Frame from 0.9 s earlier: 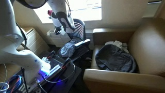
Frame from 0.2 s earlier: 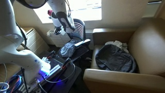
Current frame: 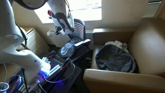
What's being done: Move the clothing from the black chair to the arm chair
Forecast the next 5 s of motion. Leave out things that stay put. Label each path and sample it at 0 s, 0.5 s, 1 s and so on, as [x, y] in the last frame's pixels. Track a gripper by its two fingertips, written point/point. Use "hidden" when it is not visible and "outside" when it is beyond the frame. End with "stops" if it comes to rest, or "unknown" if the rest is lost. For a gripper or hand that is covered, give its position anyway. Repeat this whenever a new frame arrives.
gripper: [63, 28]/[59, 33] [68, 35]/[65, 41] [61, 32]/[59, 39] [53, 32]/[52, 38] [58, 34]/[57, 39] [62, 37]/[61, 41] [63, 44]/[62, 48] [65, 41]/[64, 45] [65, 42]/[64, 46] [66, 43]/[65, 47] [66, 45]/[65, 47]

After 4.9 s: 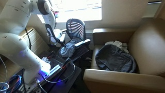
light blue striped shirt: [70, 48] [70, 48] [70, 44] [72, 39] [74, 33] [77, 27] [89, 22] [105, 18] [130, 20] [123, 47] [132, 63]
gripper: [66, 45]/[65, 47] [65, 46]/[65, 46] [67, 38]/[67, 38] [67, 29]/[67, 29] [71, 23]/[71, 23] [76, 12]/[76, 12] [85, 9]/[85, 9] outside outside [129, 30]/[129, 30] [134, 40]/[131, 42]

